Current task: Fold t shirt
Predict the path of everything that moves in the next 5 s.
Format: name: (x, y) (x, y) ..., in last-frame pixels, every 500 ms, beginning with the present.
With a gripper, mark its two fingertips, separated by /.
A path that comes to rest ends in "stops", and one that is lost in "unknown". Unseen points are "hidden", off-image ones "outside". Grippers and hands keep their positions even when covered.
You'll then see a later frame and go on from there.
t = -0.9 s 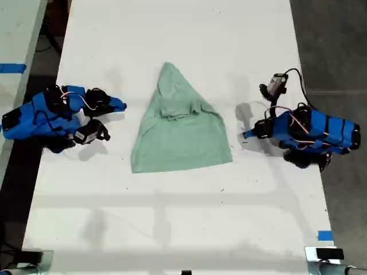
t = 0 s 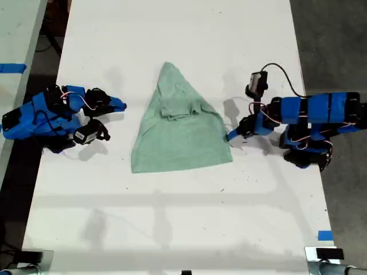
green t-shirt: (178, 129) (177, 129) (176, 129) (175, 129) (174, 130) (172, 130) stops
robot's right gripper: (244, 136)/(232, 136) (234, 135)/(222, 135) (226, 138)/(224, 138) (219, 130)/(218, 130) (183, 143)/(183, 143) (186, 147)/(176, 152) (201, 128)/(192, 132) (246, 130)/(240, 129) (245, 147)/(245, 147) stops

